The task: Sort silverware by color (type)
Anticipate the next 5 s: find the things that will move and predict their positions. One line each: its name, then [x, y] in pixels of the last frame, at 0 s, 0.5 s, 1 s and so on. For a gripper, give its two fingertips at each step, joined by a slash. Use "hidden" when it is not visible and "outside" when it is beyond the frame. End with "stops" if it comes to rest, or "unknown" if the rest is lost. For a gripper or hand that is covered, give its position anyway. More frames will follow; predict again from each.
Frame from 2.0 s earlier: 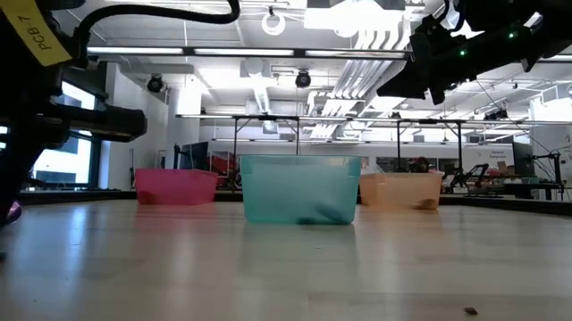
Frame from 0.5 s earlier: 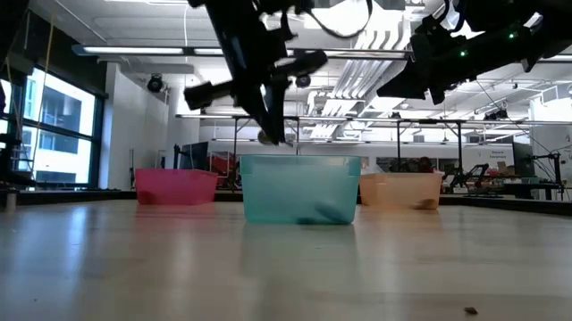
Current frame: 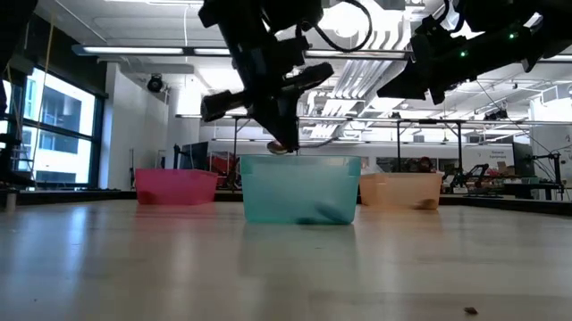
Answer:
shiny pink spoon: [301, 144] [308, 182] [316, 214] stops
robot's left gripper: [292, 150]/[292, 150] [296, 175]/[296, 175] [296, 171]/[294, 172] [297, 110]/[297, 110] [247, 83]/[247, 83] [229, 93]/[229, 93] [228, 92]/[228, 92] [226, 93]/[226, 93] [225, 97]/[225, 97] stops
robot's right gripper: [378, 93]/[378, 93] [378, 94]/[378, 94] [378, 94]/[378, 94] [378, 94]/[378, 94] [378, 95]/[378, 95] [397, 109]/[397, 109] [449, 122]/[449, 122] [565, 143]/[566, 147] outside outside outside

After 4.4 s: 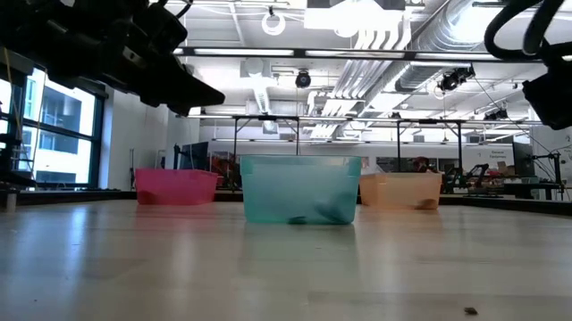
dark metal knife: hidden hidden [406, 147] [402, 167] [407, 196] [413, 203] stops
robot's left gripper: [224, 99]/[224, 99] [223, 99]/[223, 99] [222, 101]/[222, 101] [223, 102]/[223, 102] [225, 99]/[225, 99] [229, 102]/[229, 102] [218, 110]/[218, 110] [197, 94]/[197, 94] [181, 92]/[181, 92] [172, 85]/[172, 85] [155, 79]/[155, 79]
robot's right gripper: outside outside [417, 159]/[417, 159] [386, 155]/[386, 155] [387, 186]/[388, 186] [366, 157]/[368, 157] [362, 133]/[362, 133] [400, 108]/[400, 108] [417, 98]/[417, 98] [431, 85]/[431, 85] [436, 83]/[436, 83]

